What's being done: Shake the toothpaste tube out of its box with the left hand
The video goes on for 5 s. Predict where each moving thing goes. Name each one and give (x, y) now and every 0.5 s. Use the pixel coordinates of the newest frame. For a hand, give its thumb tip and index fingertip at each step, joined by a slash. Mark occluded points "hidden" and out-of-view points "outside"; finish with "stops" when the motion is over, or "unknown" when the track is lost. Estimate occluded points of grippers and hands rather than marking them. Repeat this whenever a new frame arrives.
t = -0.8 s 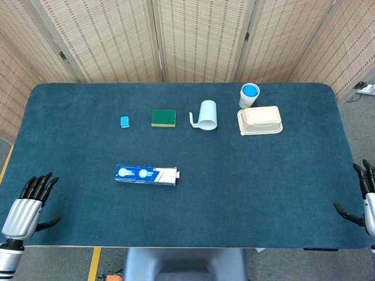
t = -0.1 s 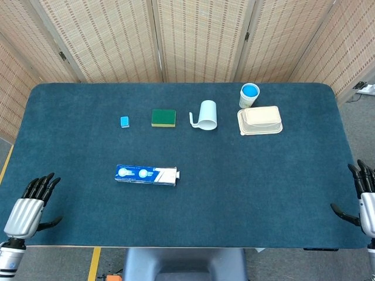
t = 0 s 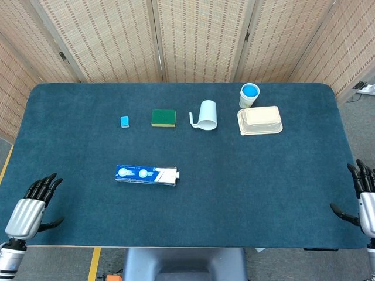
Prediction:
blue and white toothpaste box: (146, 175) (146, 175) (146, 175) (146, 174) (146, 175) (146, 175) (144, 175) (141, 176) (138, 175) (137, 169) (135, 167)
toothpaste tube with white cap: (153, 175) (153, 175) (153, 175) (153, 174) (153, 175) (153, 175) (151, 175) (148, 176) (146, 176) (142, 171) (141, 169)
left robot hand: (63, 218)/(62, 179) (87, 208)/(88, 168) (109, 198)/(113, 163) (118, 191)/(122, 159) (124, 186)/(128, 156) (125, 184)/(128, 159) (123, 184)/(125, 164) (118, 183)/(121, 164) (113, 180)/(120, 159) (110, 171)/(123, 150) (118, 169)/(133, 155)
right robot hand: (330, 204)/(347, 164) (332, 204)/(350, 163) (334, 206)/(352, 166) (334, 207)/(354, 167) (335, 207)/(355, 167) (335, 208)/(355, 167) (335, 208)/(354, 167) (334, 207)/(353, 167) (333, 206)/(352, 166) (330, 205)/(348, 165) (329, 204)/(346, 165)

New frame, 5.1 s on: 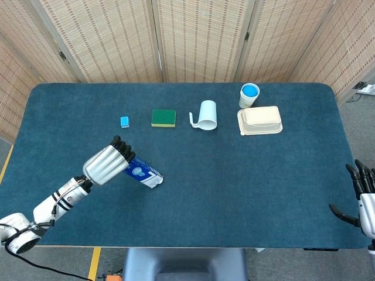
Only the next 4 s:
blue and white toothpaste box: (135, 166) (139, 159) (140, 150) (138, 140) (138, 138) (141, 145) (127, 141) (113, 156) (110, 158)
toothpaste tube with white cap: (141, 169) (146, 165) (151, 161) (157, 157) (157, 152) (167, 147) stops
left robot hand: (120, 169)/(134, 156) (128, 163)/(144, 151) (132, 156)/(148, 146) (131, 147)/(148, 139) (128, 145)/(147, 137) (118, 148)/(138, 132) (107, 148)/(110, 126) (98, 167)/(100, 131) (91, 178)/(91, 138)
right robot hand: (329, 204)/(346, 164) (329, 205)/(345, 164) (329, 205)/(345, 165) (327, 205)/(341, 165) (325, 206)/(339, 166) (321, 207)/(332, 167) (322, 207)/(334, 167) stops

